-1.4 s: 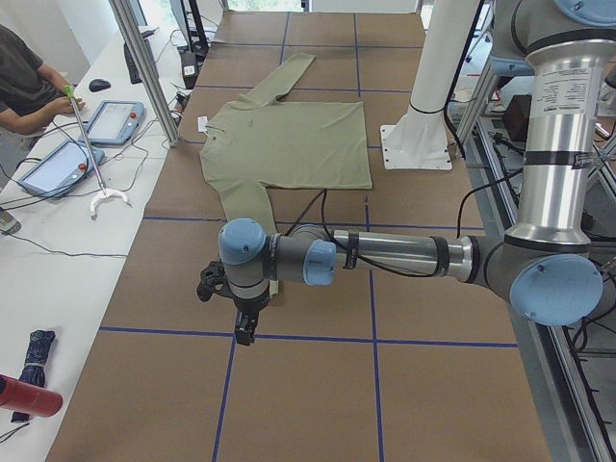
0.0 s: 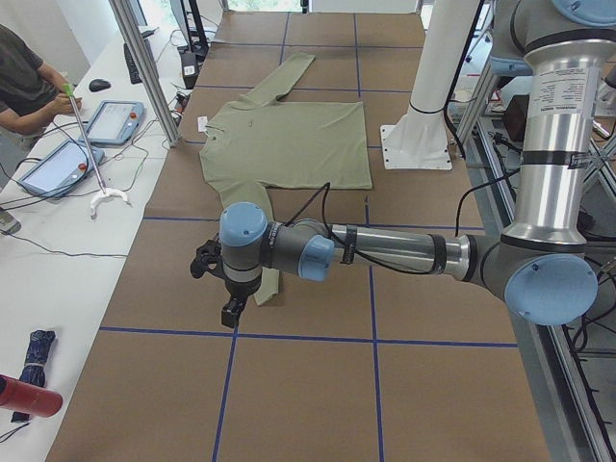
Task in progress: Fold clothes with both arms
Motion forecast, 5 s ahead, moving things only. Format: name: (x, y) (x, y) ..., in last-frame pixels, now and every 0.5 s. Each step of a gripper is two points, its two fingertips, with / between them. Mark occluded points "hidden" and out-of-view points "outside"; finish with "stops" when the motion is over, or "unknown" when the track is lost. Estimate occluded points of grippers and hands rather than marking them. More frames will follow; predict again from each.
robot's left gripper: (235, 323)/(251, 292) (225, 315)/(245, 286) stops
robot's right gripper: (305, 15)/(303, 9) (310, 29)/(308, 22) (307, 44)/(304, 37) (305, 52)/(304, 45) (308, 57)/(306, 50) (308, 58)/(307, 51) (308, 59)/(307, 54) (307, 57)/(307, 57) (305, 57)/(305, 57) (289, 57)/(289, 57) (263, 60)/(263, 60)

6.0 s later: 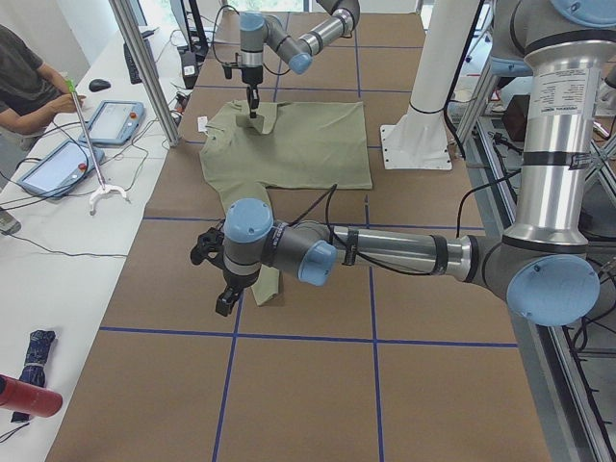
robot's left gripper: (229, 309)/(248, 281) (233, 307)/(251, 278) (232, 306)/(251, 277) (232, 306)/(251, 277) (235, 299)/(249, 270) (257, 289)/(261, 261) (268, 296)/(264, 269) (272, 304)/(268, 277) (273, 302)/(270, 277) (272, 301)/(269, 281) (270, 293)/(269, 286)
robot's right gripper: (254, 121)/(254, 120) (260, 135)/(260, 134) (268, 149)/(267, 147) (278, 160)/(274, 153) (271, 136)/(271, 127) (274, 100)/(275, 89) (278, 74)/(276, 64) (278, 69)/(276, 59) stops

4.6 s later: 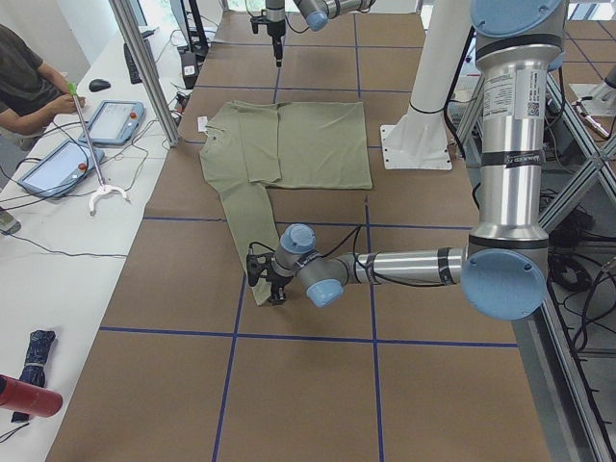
olive green long-sleeve shirt: (279, 157) (279, 157) (279, 156) (280, 154) (282, 150) (284, 146) stops
robot's left gripper: (272, 301)/(269, 281) (269, 289)/(269, 288) (264, 262)/(264, 261) (245, 200)/(245, 200) (244, 141)/(244, 141) (264, 101)/(264, 101) (275, 93)/(275, 93) (285, 93)/(285, 93) (292, 102)/(285, 91) (288, 122)/(280, 105) (300, 135)/(295, 116)
robot's right gripper: (279, 68)/(277, 58) (281, 68)/(278, 58) (283, 67)/(281, 57) (285, 63)/(283, 54) (286, 59)/(284, 49) (287, 58)/(285, 48) (288, 58)/(286, 48) (288, 55)/(286, 45) (288, 53)/(286, 43) (290, 53)/(288, 44) (303, 68)/(303, 60)

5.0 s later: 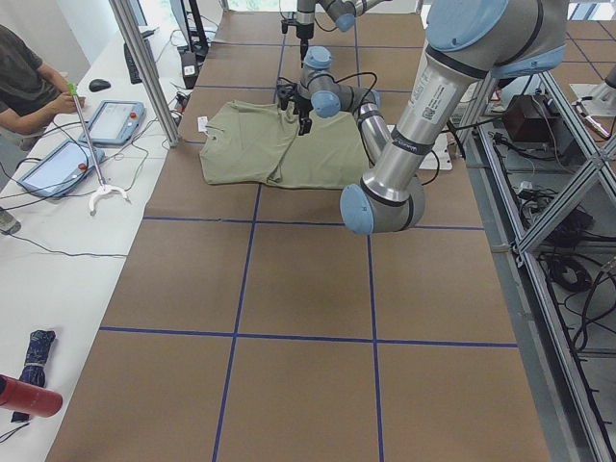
robot's left gripper: (301, 135)/(296, 116) (306, 138)/(303, 119) (306, 136)/(304, 116) (307, 135)/(305, 115) (306, 135)/(304, 115) (306, 135)/(304, 115) (307, 137)/(304, 117) (328, 158)/(322, 140) (354, 181)/(345, 165) (364, 187)/(356, 173) (365, 187)/(358, 176)
robot's right gripper: (304, 70)/(304, 62) (330, 93)/(331, 84) (348, 106)/(349, 96) (353, 110)/(353, 100) (355, 110)/(355, 101) (357, 108)/(357, 106) (357, 106)/(357, 105) stops

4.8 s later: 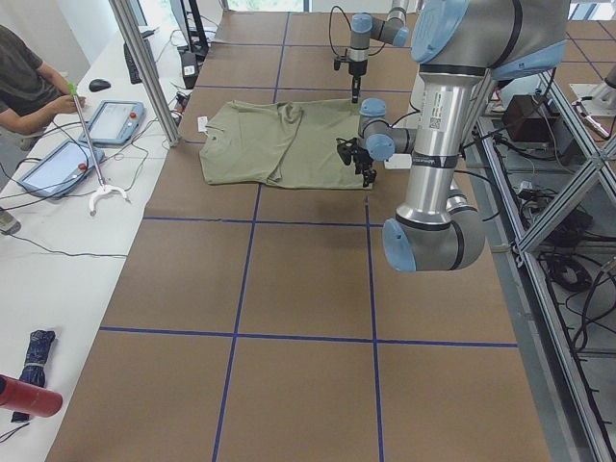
olive green long-sleeve shirt: (286, 144) (286, 144) (286, 144) (286, 144) (286, 144) (286, 143) (286, 142) (287, 141) (301, 139) (304, 141) (302, 144)
robot's left gripper: (365, 187)/(358, 174) (365, 188)/(359, 178) (367, 189)/(361, 180) (368, 189)/(363, 181) (368, 190)/(363, 182) (368, 189)/(364, 183) (366, 184)/(366, 184) (369, 173)/(369, 173) (386, 158)/(386, 158) (402, 149)/(401, 149) (367, 154)/(367, 153)
robot's right gripper: (354, 104)/(354, 104) (354, 104)/(354, 104) (353, 103)/(353, 103) (352, 103)/(352, 103) (352, 102)/(352, 102) (351, 102)/(351, 102) (351, 102)/(351, 102) (353, 96)/(353, 96) (367, 83)/(367, 83) (375, 73)/(375, 73) (343, 77)/(344, 77)

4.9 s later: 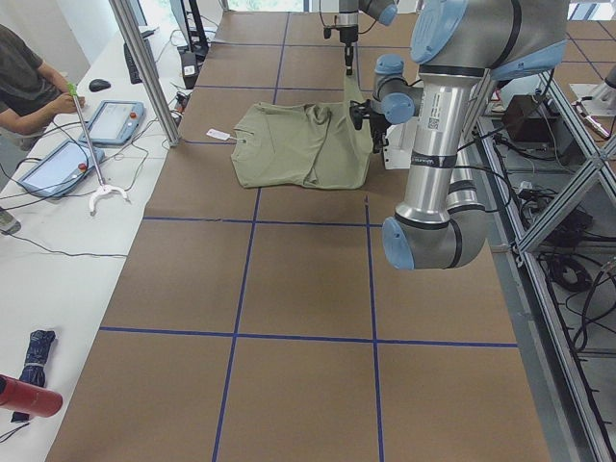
olive green long-sleeve shirt: (304, 143) (296, 144) (287, 145) (281, 145) (279, 145) stops
robot's left gripper: (378, 152)/(378, 152) (333, 154)/(333, 154) (301, 155)/(301, 154) (267, 172)/(267, 172) (252, 179)/(252, 178) (250, 182)/(250, 182) (248, 181)/(248, 181) (244, 179)/(244, 178) (242, 182)/(242, 173) (244, 180)/(242, 162) (246, 170)/(245, 152)
robot's right gripper: (351, 76)/(351, 76) (315, 81)/(315, 81) (281, 83)/(281, 82) (261, 91)/(261, 91) (255, 98)/(255, 98) (254, 97)/(254, 97) (253, 96)/(253, 95) (253, 97)/(254, 96) (252, 99)/(256, 94) (263, 100)/(269, 94) (296, 99)/(300, 93)

